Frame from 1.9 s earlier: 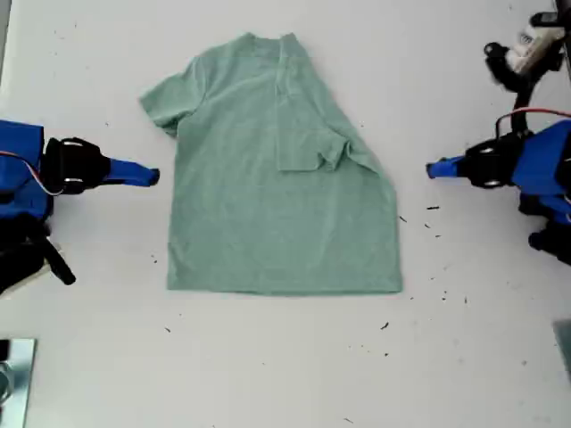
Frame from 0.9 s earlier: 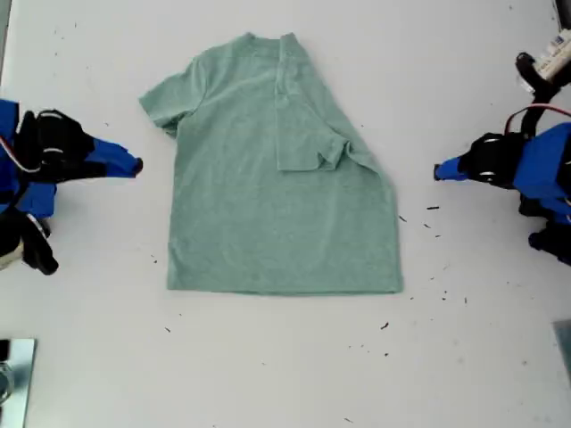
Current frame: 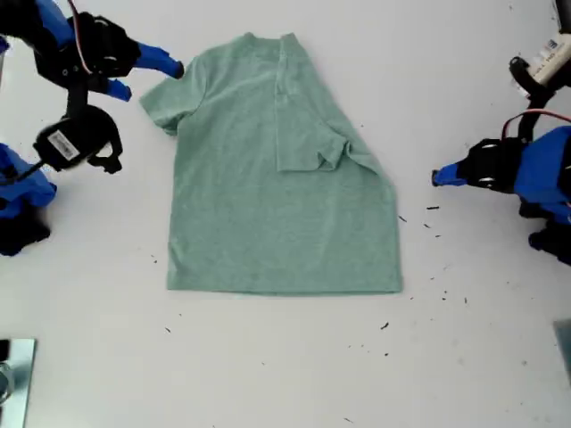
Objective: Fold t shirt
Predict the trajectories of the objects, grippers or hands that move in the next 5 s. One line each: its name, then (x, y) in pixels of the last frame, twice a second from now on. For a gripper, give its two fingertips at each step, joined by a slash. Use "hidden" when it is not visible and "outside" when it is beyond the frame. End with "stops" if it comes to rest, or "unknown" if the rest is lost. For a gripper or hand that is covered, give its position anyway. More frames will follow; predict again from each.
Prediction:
green t-shirt: (270, 180) (270, 180) (270, 180) (267, 180) (265, 182) (274, 187) (279, 190) stops
robot's left gripper: (136, 98)/(171, 85) (126, 120)/(157, 107) (139, 118)/(170, 107) (153, 130)/(162, 128) (177, 82)/(177, 82) (244, 96)/(245, 96) (271, 130)/(292, 133) (189, 130)/(190, 130) (153, 171)/(154, 171) stops
robot's right gripper: (446, 180)/(444, 180) (445, 184)/(443, 183) (445, 184)/(443, 183) (444, 185)/(442, 185) (444, 185)/(442, 185) (444, 186)/(442, 185) (444, 188)/(442, 187) (443, 192)/(441, 191) (454, 201)/(423, 197) (441, 216)/(396, 220) (417, 232)/(385, 233)

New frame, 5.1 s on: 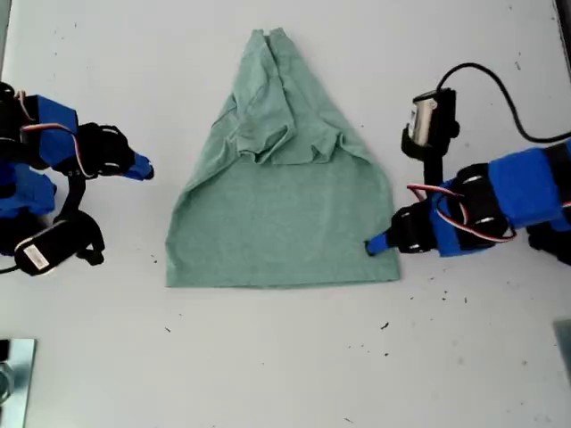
green t-shirt: (280, 191) (290, 196) (301, 204) (290, 209) (280, 213) (278, 214) (278, 214) (278, 214) (278, 214) (276, 215) (268, 214)
robot's left gripper: (151, 173)/(151, 172) (149, 173)/(150, 173) (150, 174)/(150, 174) (150, 174)/(150, 174) (150, 174)/(150, 174) (150, 174)/(150, 174) (151, 188)/(151, 188) (152, 236)/(187, 246) (157, 274)/(188, 282) (175, 286)/(179, 287) (165, 277)/(165, 277)
robot's right gripper: (417, 234)/(388, 236) (411, 240)/(409, 240) (369, 238)/(368, 238) (338, 261)/(323, 267) (363, 243)/(333, 255) (465, 189)/(458, 190) (464, 187)/(461, 187) stops

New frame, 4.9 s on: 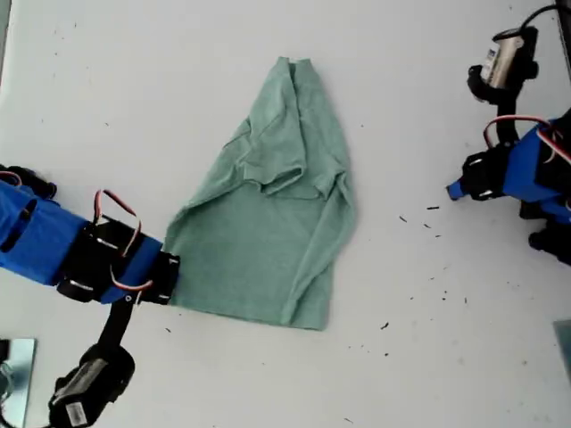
green t-shirt: (266, 215) (278, 211) (285, 210) (285, 210) (285, 210) (285, 210) (285, 210) (285, 210) (287, 212) (281, 213) (277, 182)
robot's left gripper: (169, 283)/(169, 283) (218, 291)/(219, 291) (260, 290)/(284, 306) (195, 231)/(220, 238) (142, 221)/(142, 221) (177, 254)/(208, 266) (198, 274)/(232, 289) (224, 284)/(255, 300) (227, 293)/(229, 294) (218, 320)/(218, 321) (265, 226)/(266, 226)
robot's right gripper: (461, 186)/(458, 186) (461, 186)/(458, 186) (461, 187)/(458, 187) (461, 187)/(458, 187) (465, 189)/(462, 189) (401, 212)/(370, 221) (350, 258)/(316, 272) (340, 275)/(311, 288) (333, 287)/(331, 288) (338, 291)/(337, 292) (312, 185)/(310, 186)

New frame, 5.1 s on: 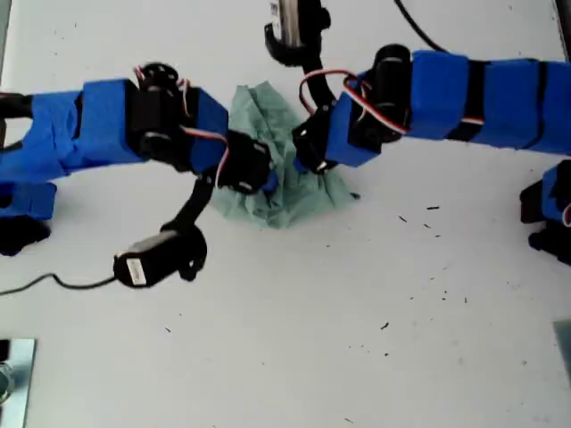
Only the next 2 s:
green t-shirt: (277, 166) (267, 117) (259, 73) stops
robot's left gripper: (264, 186)/(265, 186) (240, 87)/(257, 86) (157, 10)/outside (142, 96)/(146, 90) (153, 163)/(156, 160)
robot's right gripper: (309, 149)/(308, 150) (302, 67)/(277, 68) (373, 16)/outside (435, 110)/(421, 103) (450, 163)/(444, 161)

